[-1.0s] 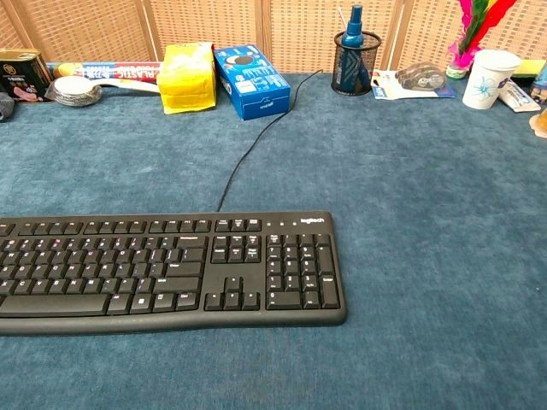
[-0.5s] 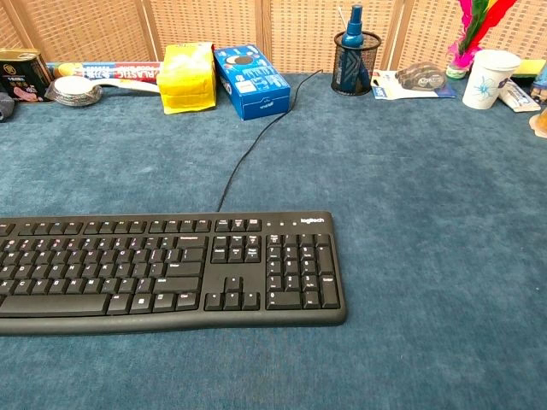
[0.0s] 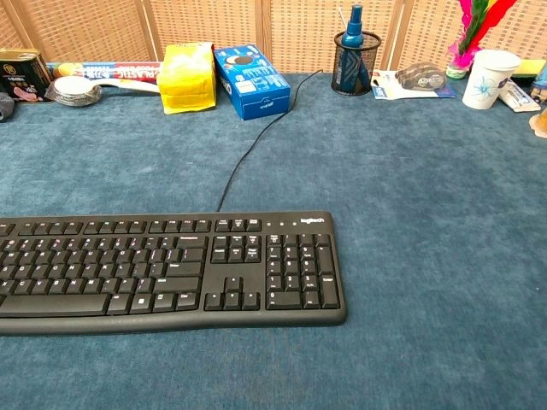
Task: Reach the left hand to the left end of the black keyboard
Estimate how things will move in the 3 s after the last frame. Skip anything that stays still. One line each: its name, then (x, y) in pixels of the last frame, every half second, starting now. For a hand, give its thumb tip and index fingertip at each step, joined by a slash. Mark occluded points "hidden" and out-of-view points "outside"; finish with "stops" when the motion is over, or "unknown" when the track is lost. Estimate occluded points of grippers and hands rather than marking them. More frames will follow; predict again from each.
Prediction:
left robot hand: outside outside (0, 229)/(15, 200) (3, 251)/(38, 225) (10, 271)/(48, 247) (15, 276)/(51, 252) outside

